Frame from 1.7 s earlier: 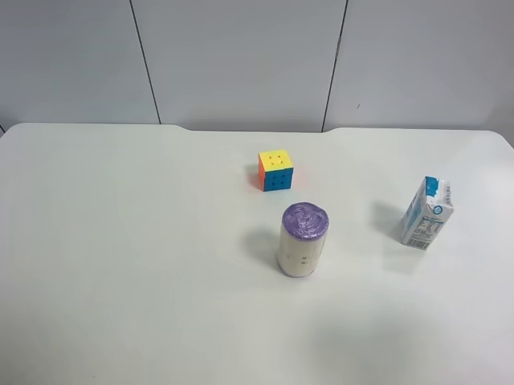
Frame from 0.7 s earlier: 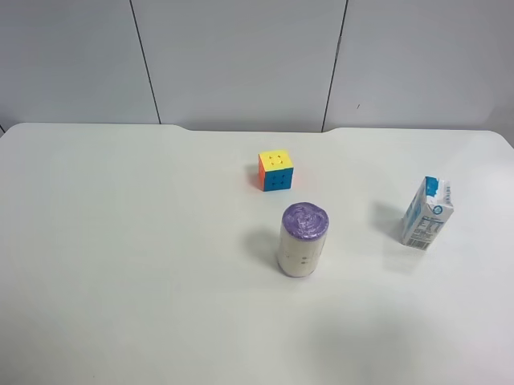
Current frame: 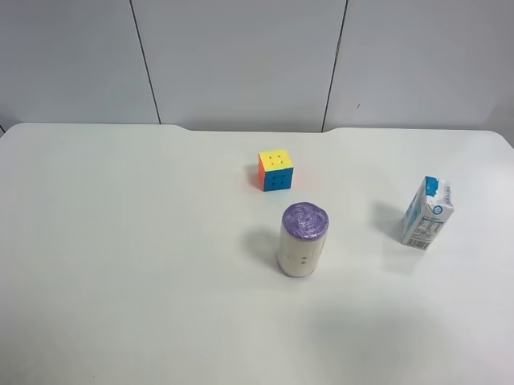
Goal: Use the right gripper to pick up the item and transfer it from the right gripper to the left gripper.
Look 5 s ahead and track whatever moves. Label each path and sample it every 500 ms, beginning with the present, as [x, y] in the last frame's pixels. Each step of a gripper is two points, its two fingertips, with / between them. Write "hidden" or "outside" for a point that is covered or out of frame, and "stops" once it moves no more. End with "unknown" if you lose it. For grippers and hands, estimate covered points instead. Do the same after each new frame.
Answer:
blue and white milk carton: [426, 213] [426, 213] [426, 213] [426, 213] [426, 213] [426, 213] [427, 213] [410, 195] [388, 170] [359, 148] [308, 139]
right gripper: outside outside outside [424, 183]/[506, 202] [402, 195]/[473, 212] [402, 204]/[458, 218] [414, 211]/[449, 217] [404, 195]/[431, 198] [386, 172]/[411, 172] [361, 153]/[384, 150] [316, 147]/[336, 139]

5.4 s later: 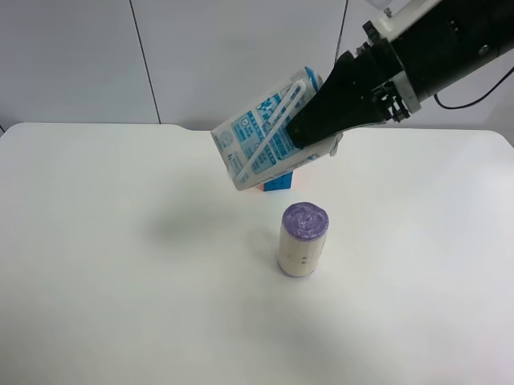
blue and white milk carton: [276, 129] [247, 174] [218, 219] [209, 218] [200, 198] [195, 196] [190, 201] [187, 204] [190, 200] [192, 196] [193, 193]
left gripper: outside outside [151, 300]/[133, 215] [187, 308]/[158, 212] [199, 297]/[162, 196] [206, 270]/[171, 189] [204, 259]/[176, 200] [203, 253]/[178, 206] [205, 249]/[180, 203] [207, 245]/[182, 200] [208, 243]/[183, 197]
right gripper: [292, 137]/[312, 126] [270, 184]/[288, 154] [248, 230]/[263, 183] [231, 233]/[245, 182] [221, 212]/[236, 163] [211, 207]/[227, 155] [197, 210]/[214, 147] [206, 236]/[221, 148] [341, 239]/[347, 134] outside outside

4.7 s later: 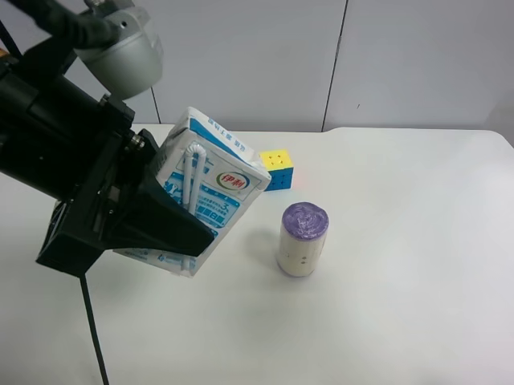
blue and white milk carton: [192, 195] [193, 192] [194, 190] [202, 168] [211, 148] [216, 104] [225, 128] [137, 140] [101, 186] [106, 206] [107, 212]
left gripper: [207, 245]/[182, 199] [209, 242]/[184, 196] [210, 239]/[185, 194] [218, 216]/[193, 175] [226, 194]/[200, 158] [233, 147]/[204, 117] [239, 160]/[211, 135] [159, 160]/[136, 144] [121, 203]/[98, 188] [127, 210]/[78, 195] [127, 186]/[67, 177]

